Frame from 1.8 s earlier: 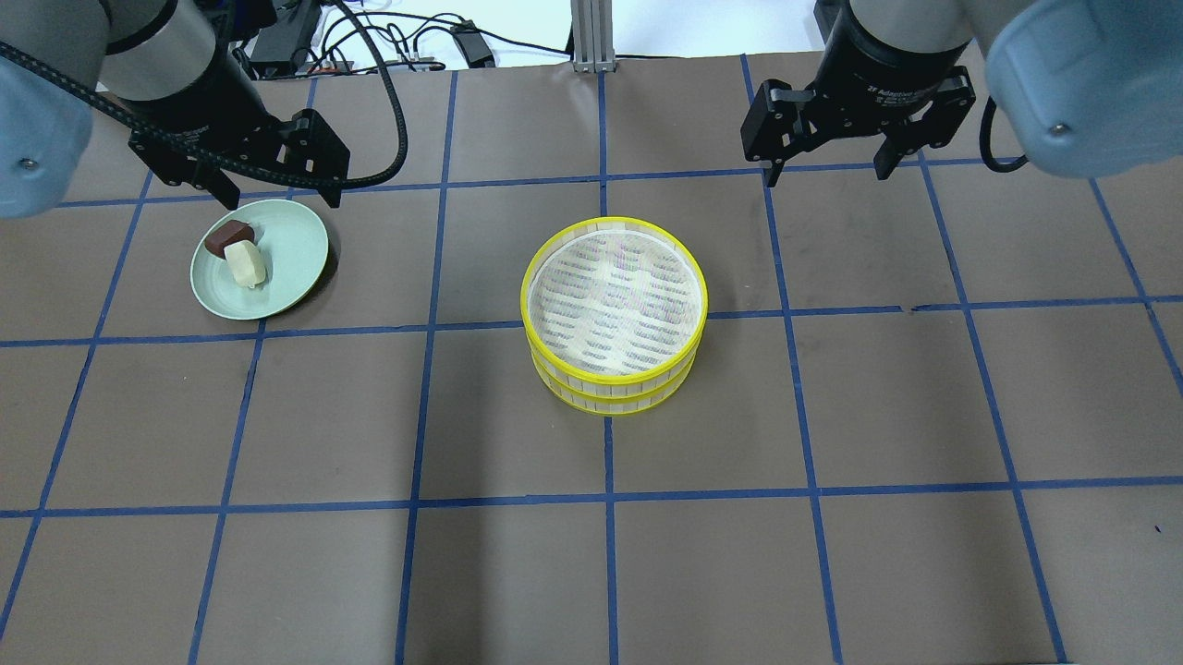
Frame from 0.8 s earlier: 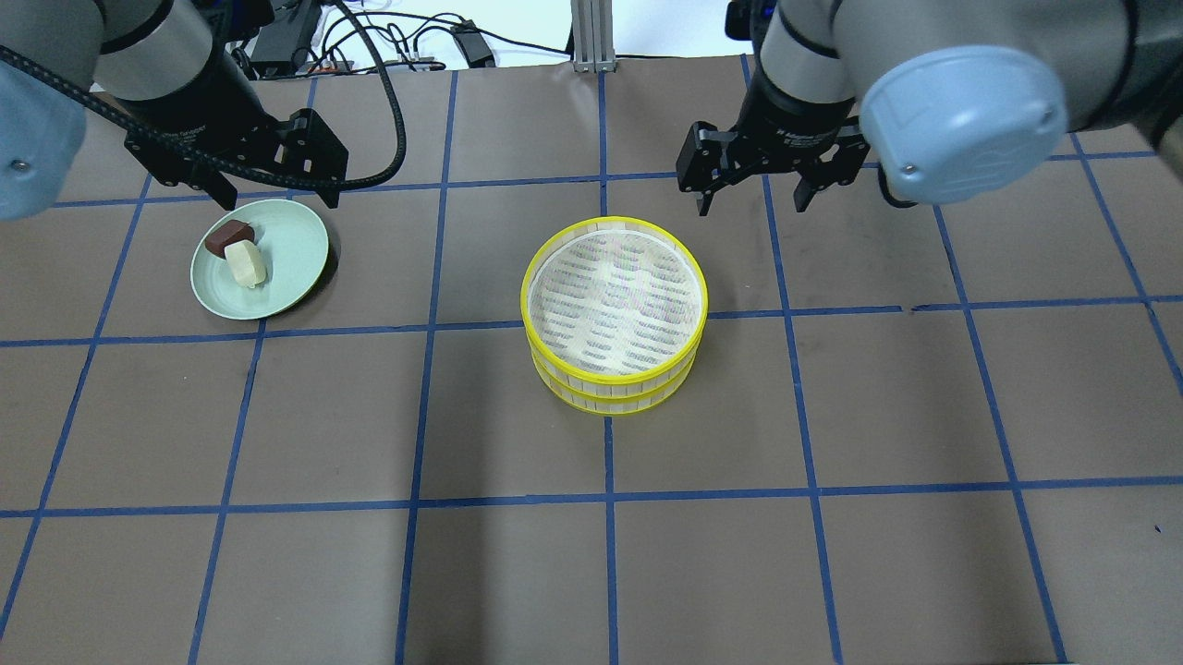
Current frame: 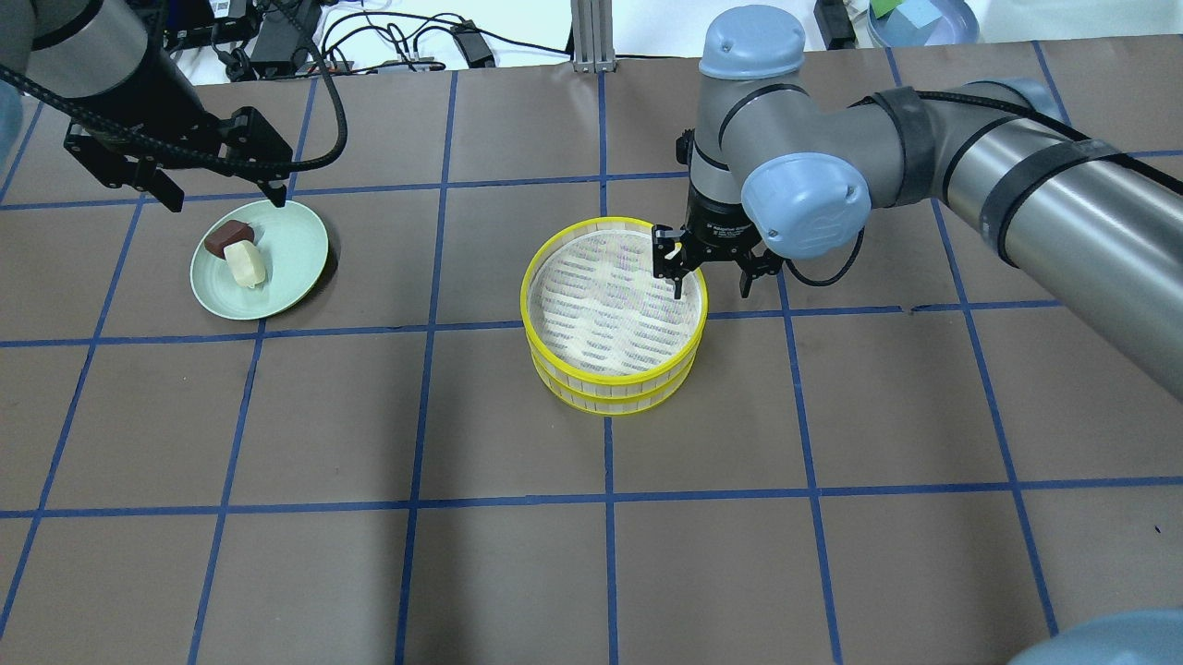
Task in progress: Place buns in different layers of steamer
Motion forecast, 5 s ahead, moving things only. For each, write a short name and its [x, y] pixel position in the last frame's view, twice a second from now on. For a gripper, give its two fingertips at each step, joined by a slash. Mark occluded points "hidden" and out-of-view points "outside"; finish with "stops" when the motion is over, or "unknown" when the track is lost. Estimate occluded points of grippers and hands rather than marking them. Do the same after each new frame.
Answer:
yellow-rimmed steamer tray: [614, 307] [617, 306] [631, 294] [710, 268] [797, 256] [835, 258] [865, 260] stops
white bun: [246, 264] [246, 264] [246, 264] [246, 264] [246, 264] [246, 264] [246, 264] [248, 265] [252, 266] [253, 252] [324, 219]
robot's left gripper: [187, 206]/[281, 201] [149, 225]/[235, 225] [171, 240]/[245, 246] [189, 231]/[253, 250] [201, 240]/[256, 255] [195, 251]/[253, 252] [215, 253]/[277, 244] [224, 261]/[281, 252] [242, 263]/[260, 261] [246, 246]/[253, 245] [315, 204]/[320, 203]
robot's right gripper: [681, 291]/[742, 290] [700, 307]/[715, 307] [726, 294]/[733, 294] [804, 263]/[812, 263] [960, 259]/[969, 259] [989, 259]/[998, 259] stops

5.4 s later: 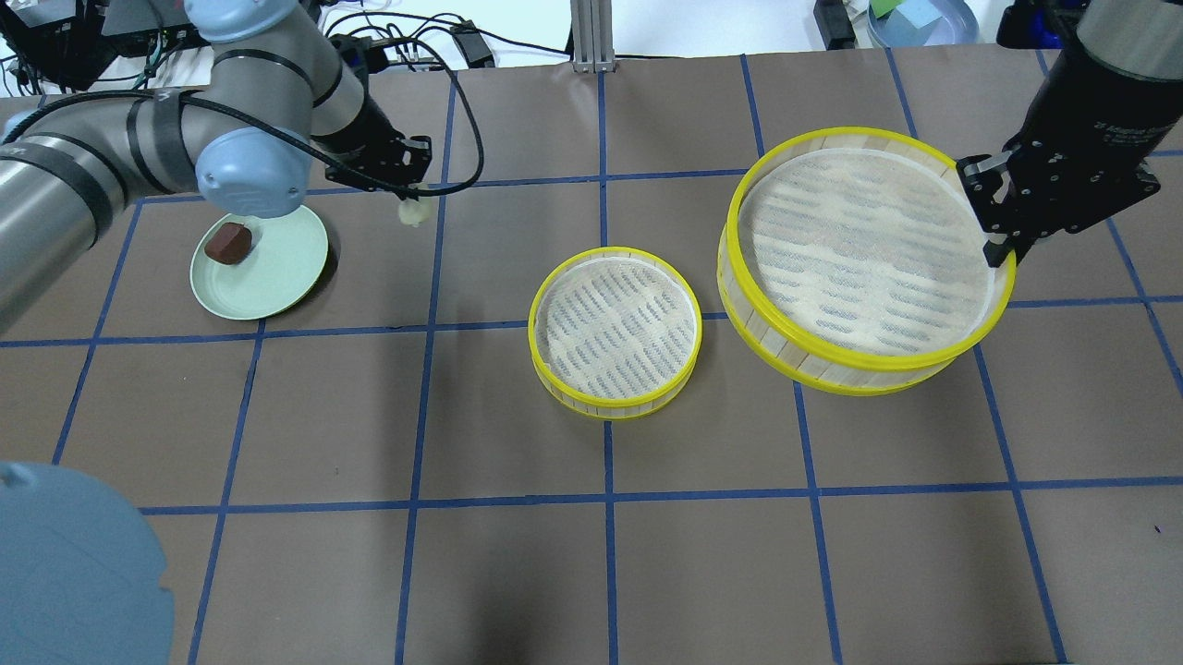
yellow-rimmed steamer tray: [865, 260] [866, 260] [867, 261] [866, 263] [850, 255] [825, 242] [743, 258] [673, 283] [620, 302] stops
white bun: [414, 207] [534, 235] [584, 261] [577, 290] [569, 303] [571, 305] hidden hidden hidden hidden hidden
robot's left gripper: [412, 197]/[417, 196] [532, 226]/[537, 225] [591, 270]/[606, 267] [568, 283]/[628, 272] [556, 276]/[625, 263] [437, 232]/[504, 224] [279, 207]/[346, 216] [194, 215]/[251, 237] [175, 225]/[220, 255] [195, 220]/[239, 248] [212, 223]/[254, 247]
robot's right gripper: [991, 260]/[1000, 261] [991, 260]/[1000, 260] [993, 261]/[1002, 261] [992, 263]/[1002, 264] [989, 260]/[999, 261] [944, 236]/[953, 236] [771, 245]/[778, 245] [718, 283]/[724, 283] [710, 293]/[716, 292] [706, 296]/[712, 296] [703, 301]/[710, 301]

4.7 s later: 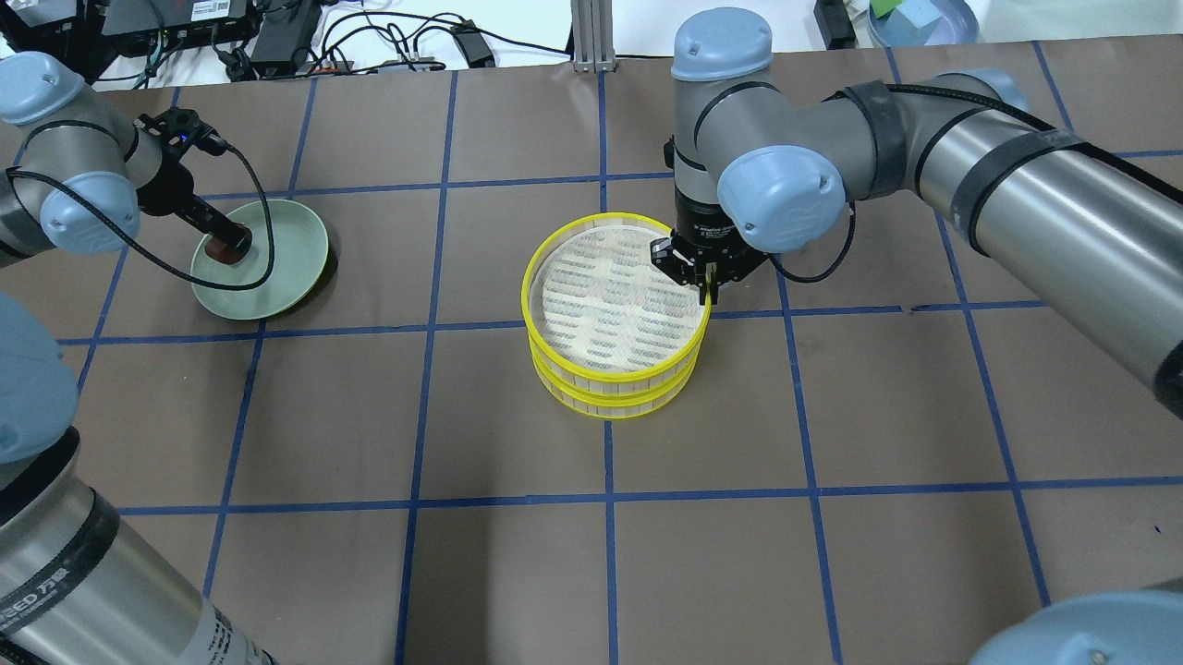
brown bun: [229, 242] [229, 244] [233, 246] [226, 221] [292, 179] [420, 173] [562, 220] [598, 259] [638, 275] stops
robot's left gripper: [201, 220]/[244, 246] [219, 228]/[257, 248] [236, 237]/[248, 243] [233, 213]/[240, 216] [293, 169]/[300, 170] [423, 150]/[431, 148] [574, 218]/[583, 216] [595, 258]/[623, 251] [561, 249]/[634, 230] [441, 197]/[519, 181] [269, 161]/[362, 165]
robot's right gripper: [705, 298]/[711, 297] [703, 302]/[709, 302] [698, 308]/[705, 307] [680, 277]/[739, 272] [719, 218]/[814, 216] [754, 171]/[856, 175] [747, 164]/[849, 166] [749, 176]/[848, 170] stops

